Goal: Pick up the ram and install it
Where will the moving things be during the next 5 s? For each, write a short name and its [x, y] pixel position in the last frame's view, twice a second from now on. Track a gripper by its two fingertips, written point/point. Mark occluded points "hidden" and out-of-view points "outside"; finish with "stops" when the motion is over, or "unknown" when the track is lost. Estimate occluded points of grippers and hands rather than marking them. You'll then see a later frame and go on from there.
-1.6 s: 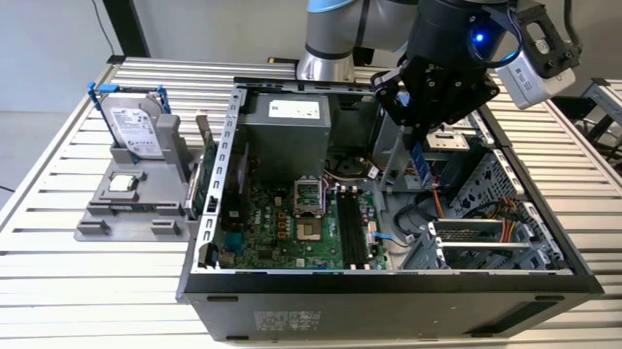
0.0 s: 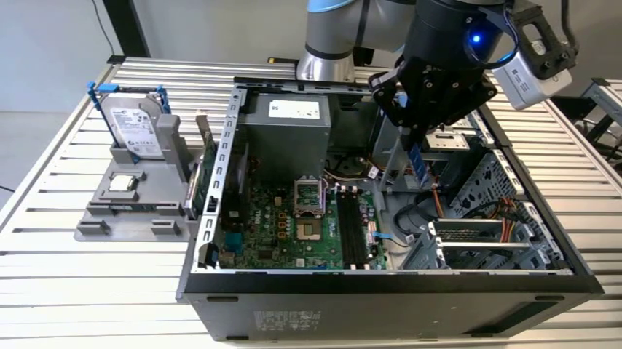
blue RAM stick: [409, 144] [408, 147] [406, 151] [403, 155] [401, 157] [399, 163] [397, 166] [397, 167] [396, 169] [393, 174] [390, 179]
gripper: [409, 145]/[409, 145] [408, 148]/[408, 148] [406, 152]/[406, 152] [403, 155]/[403, 155] [400, 157]/[400, 157] [398, 160]/[398, 160] [397, 164]/[397, 164] [396, 165]/[396, 165] [396, 165]/[396, 165] [392, 170]/[392, 170] [389, 174]/[389, 174]

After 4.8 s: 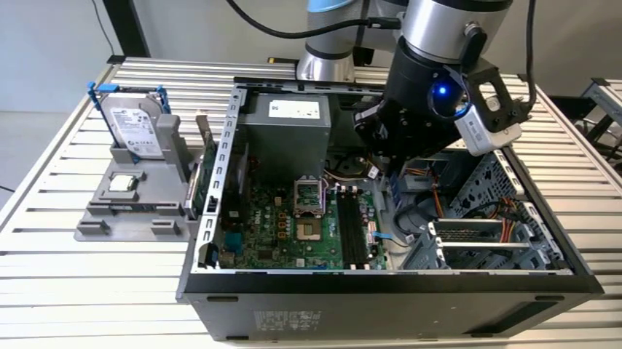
blue RAM stick: [391, 177] [389, 180] [387, 184] [385, 188] [383, 193] [380, 197] [377, 201] [375, 206] [373, 210] [371, 214] [370, 218]
gripper: [390, 173]/[390, 173] [388, 176]/[388, 176] [387, 177]/[387, 177] [385, 181]/[385, 181] [384, 185]/[384, 185] [382, 189]/[382, 189] [378, 193]/[378, 193] [376, 197]/[376, 197] [374, 201]/[374, 201] [373, 204]/[373, 204] [371, 208]/[371, 208]

